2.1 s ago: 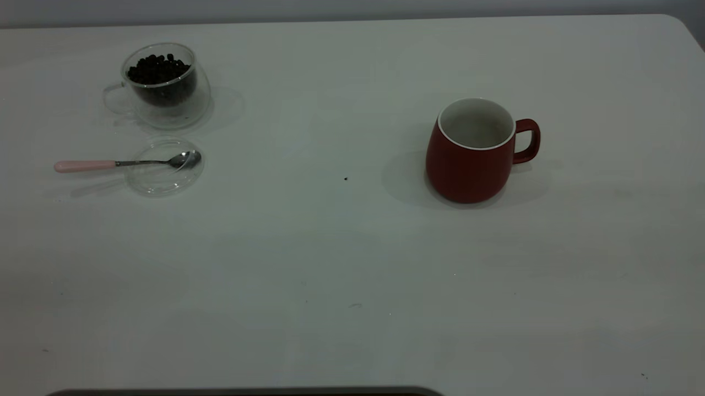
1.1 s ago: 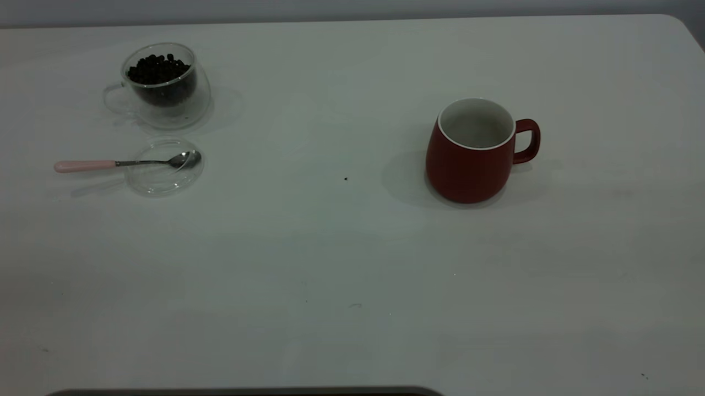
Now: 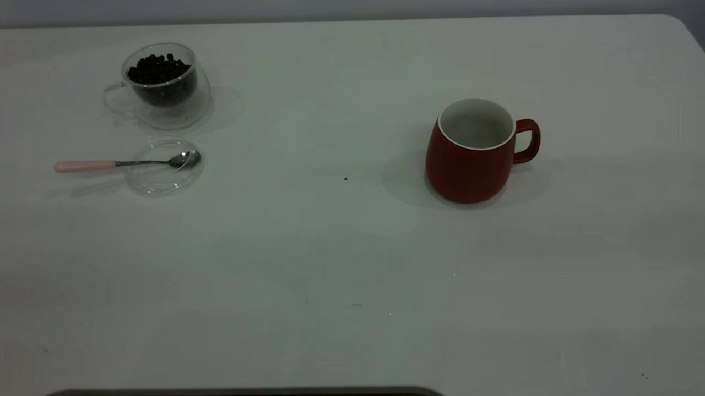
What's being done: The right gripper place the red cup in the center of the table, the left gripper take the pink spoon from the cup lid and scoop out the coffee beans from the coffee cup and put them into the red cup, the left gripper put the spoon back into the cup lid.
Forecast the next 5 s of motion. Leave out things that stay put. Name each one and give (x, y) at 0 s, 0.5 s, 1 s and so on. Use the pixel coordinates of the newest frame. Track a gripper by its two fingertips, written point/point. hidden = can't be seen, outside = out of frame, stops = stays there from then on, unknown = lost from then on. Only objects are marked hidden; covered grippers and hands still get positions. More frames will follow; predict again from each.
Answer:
red cup: (479, 151) (479, 151) (479, 151) (479, 151) (465, 152) (405, 156) (354, 159) (328, 155) stops
robot's right gripper: outside outside outside (603, 163)/(615, 124) (553, 169)/(560, 129) (475, 163)/(485, 123) (384, 158)/(409, 123) (343, 105)/(377, 76) (523, 31)/(573, 19) outside outside

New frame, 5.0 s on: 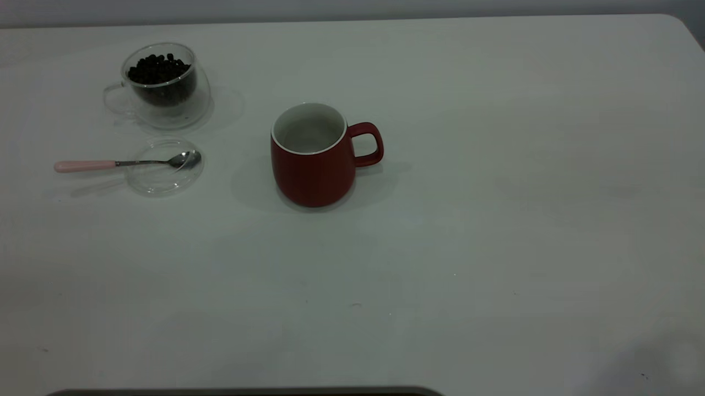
robot's left gripper: outside outside outside outside outside outside outside outside outside outside (1, 169)/(19, 136)

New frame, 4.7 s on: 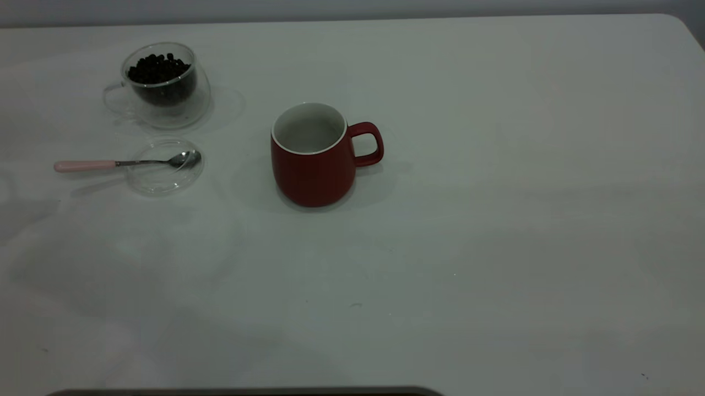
pink-handled spoon: (128, 163) (128, 163) (128, 163) (128, 163) (129, 161) (119, 156) (64, 122) (60, 46) (78, 24) (100, 40) (110, 54)
robot's left gripper: outside (17, 181)/(32, 148) (54, 197)/(63, 163) (87, 194)/(94, 161) (92, 187)/(96, 166) (81, 180)/(82, 173) (9, 150)/(9, 142) outside (42, 47)/(44, 43) (68, 53)/(72, 50) (80, 81)/(84, 79)

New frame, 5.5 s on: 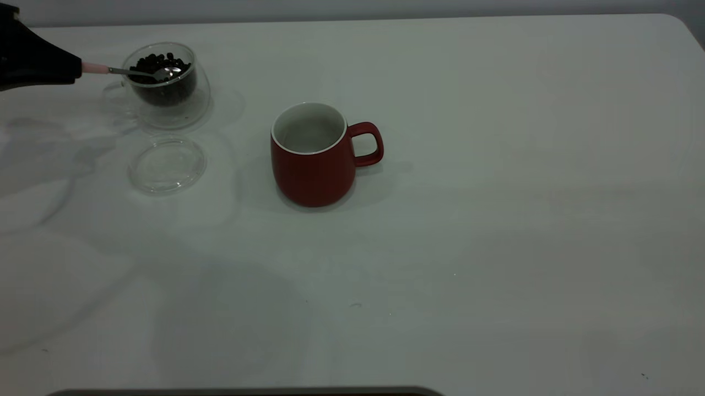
pink-handled spoon: (118, 72) (113, 77) (104, 76) (96, 66) (111, 65) (142, 71) (173, 77) (195, 76) (217, 75) (233, 85) (243, 96)
spoonful of coffee beans: (162, 75) (165, 76) (162, 69) (157, 57) (172, 57) (204, 67) (235, 77) (259, 79) (282, 82) (298, 95) (308, 112)
robot's left gripper: (85, 87)/(89, 83) (73, 92)/(76, 86) (78, 105)/(79, 97) (63, 93)/(62, 85) (61, 99)/(60, 90) (74, 100)/(74, 92) (140, 102)/(141, 94) (176, 107)/(176, 99) (175, 89)/(176, 81) (187, 103)/(188, 95) (203, 108)/(204, 102)

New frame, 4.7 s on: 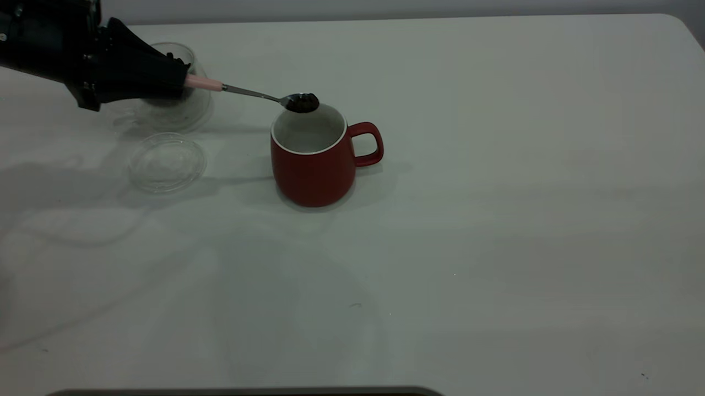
pink-handled spoon: (237, 90) (246, 98) (247, 79) (180, 62) (103, 93) (92, 148) (110, 159) (124, 156) (131, 156) (137, 158) (140, 158)
spoonful of coffee beans: (303, 102) (311, 117) hidden hidden hidden hidden hidden hidden hidden hidden hidden
robot's left gripper: (195, 104)/(196, 97) (203, 110)/(204, 107) (207, 95)/(208, 94) (135, 73)/(136, 67) (34, 125)/(33, 117) (50, 173)/(51, 166) (69, 186)/(70, 179) (90, 181)/(92, 175) (104, 179)/(106, 171) (99, 191)/(107, 167) (85, 177)/(98, 152)

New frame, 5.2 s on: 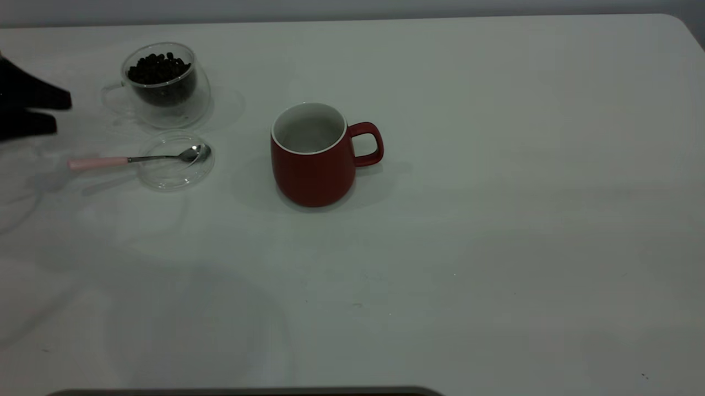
robot's left gripper: (64, 139)/(78, 114) (19, 83)/(51, 66) outside outside outside outside outside outside stops

